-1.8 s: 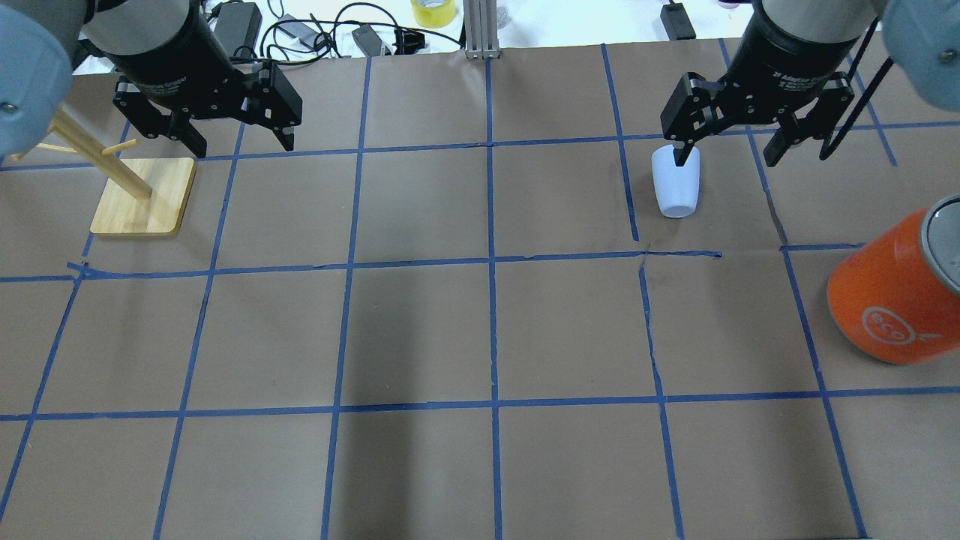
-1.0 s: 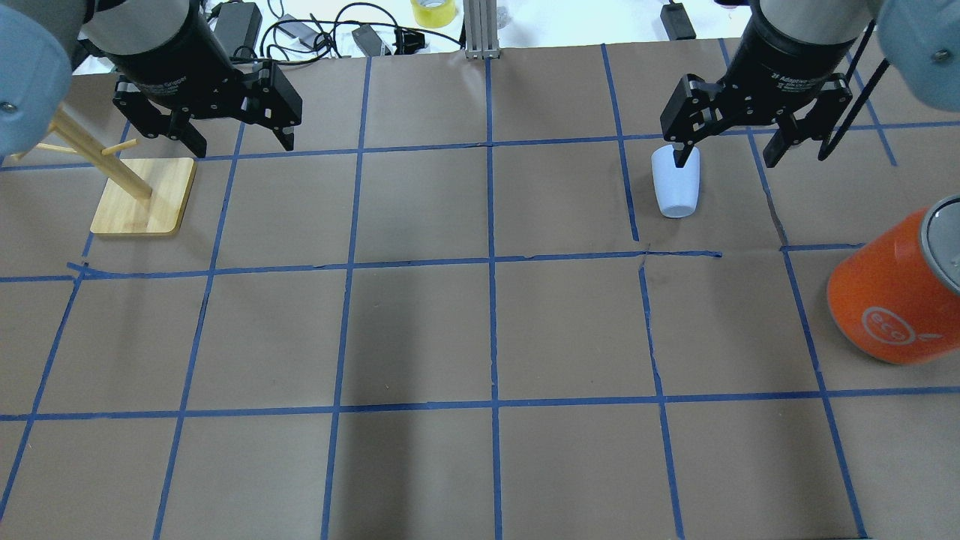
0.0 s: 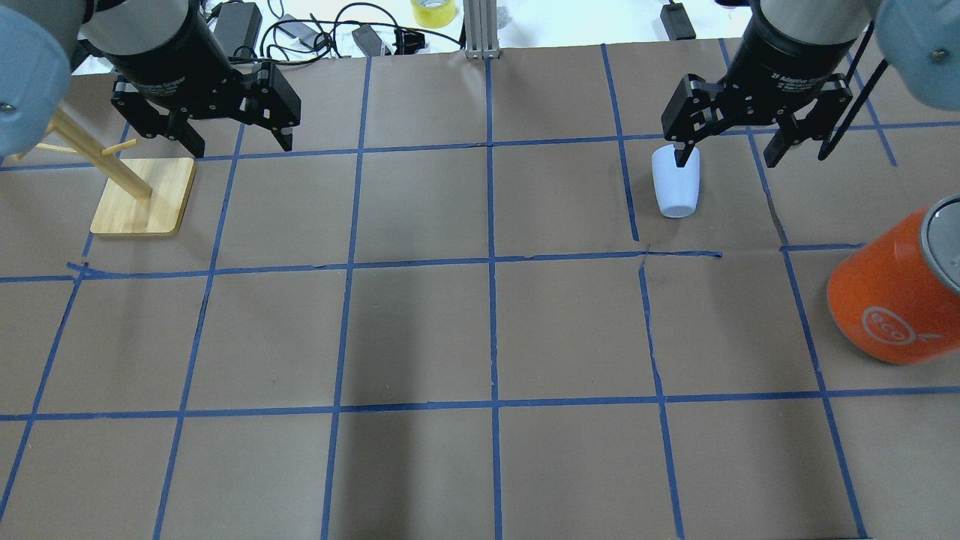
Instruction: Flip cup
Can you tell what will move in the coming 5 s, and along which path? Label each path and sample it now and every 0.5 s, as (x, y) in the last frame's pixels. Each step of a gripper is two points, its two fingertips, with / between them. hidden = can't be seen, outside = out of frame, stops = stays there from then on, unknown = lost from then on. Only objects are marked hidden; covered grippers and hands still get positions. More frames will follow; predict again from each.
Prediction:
pale blue cup: (677, 181) (677, 181) (677, 181) (677, 181) (675, 181) (673, 181) (651, 163) (589, 167) (506, 189) (432, 210) (433, 226)
robot's right gripper: (681, 161)/(764, 161) (684, 164)/(764, 169) (679, 146)/(746, 154) (658, 151)/(714, 158) (648, 168)/(700, 174) (649, 177)/(695, 183) (645, 161)/(689, 161) (540, 160)/(575, 138) (448, 203)/(467, 167) (427, 234)/(433, 193) (432, 254)/(436, 214)

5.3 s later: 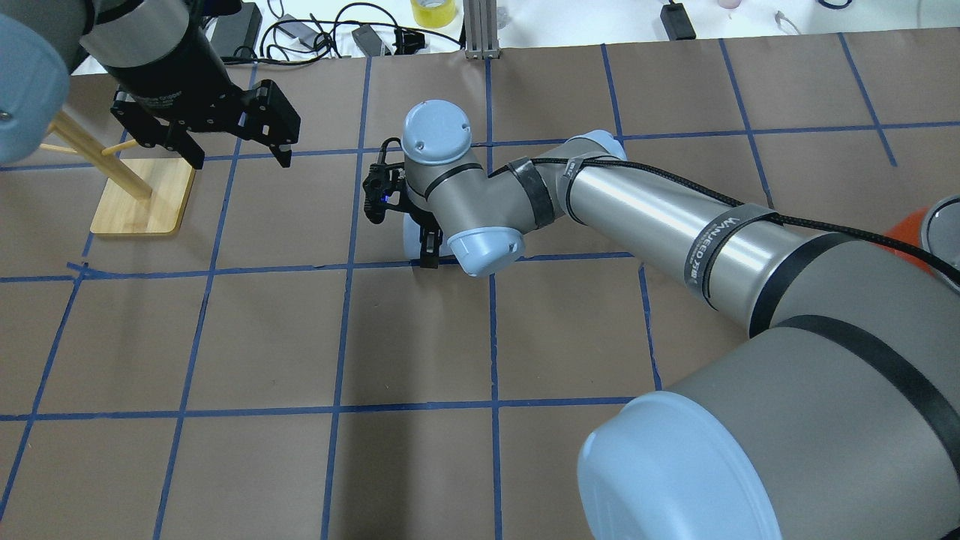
pale blue cup: (434, 234) (432, 233) (432, 233) (432, 233) (432, 233) (432, 233) (432, 233) (433, 232) (437, 230) (433, 224) (395, 207)
robot's left gripper: (205, 163)/(285, 160) (206, 163)/(285, 160) (209, 167)/(286, 160) (255, 176)/(314, 155) (335, 200)/(374, 175) (375, 209)/(405, 183) (404, 219)/(432, 195) (419, 230)/(445, 204) (435, 221)/(445, 210) (438, 209)/(440, 207) (408, 195)/(410, 193)
robot's right gripper: (432, 257)/(436, 215) (431, 247)/(436, 198) (488, 216)/(517, 170) (622, 201)/(679, 180) (687, 195)/(761, 185) (684, 194)/(762, 187) (676, 190)/(753, 185) (682, 183)/(760, 177) (684, 167)/(763, 161) stops

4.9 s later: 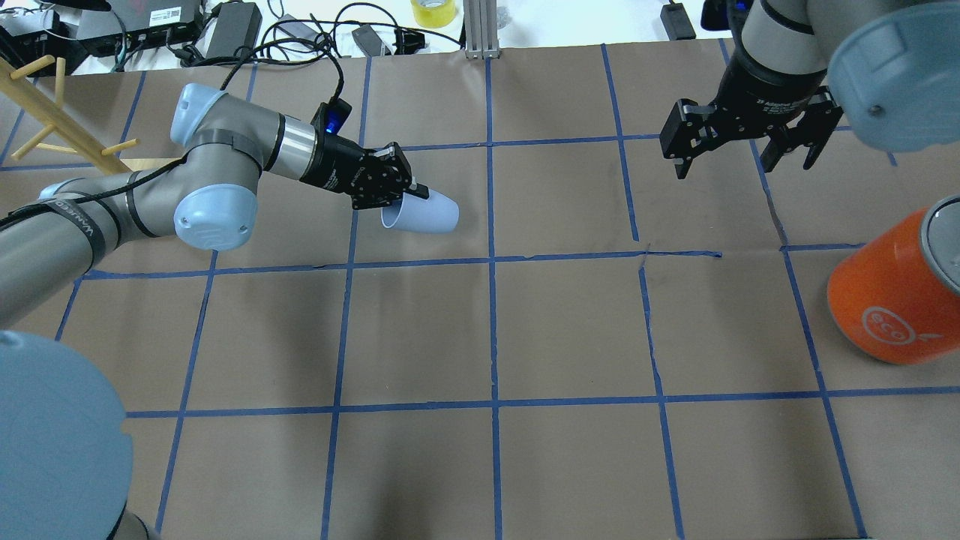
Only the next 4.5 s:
pale blue cup: (420, 212) (331, 195) (285, 168) (284, 159) (280, 164) stops
robot's left gripper: (425, 196)/(427, 194) (351, 187)/(354, 186) (301, 163)/(304, 163) (305, 160)/(307, 160) (295, 166)/(297, 167) (286, 171)/(303, 176) (253, 152)/(303, 164) (230, 145)/(294, 150) (191, 148)/(270, 145) (179, 158)/(262, 147)

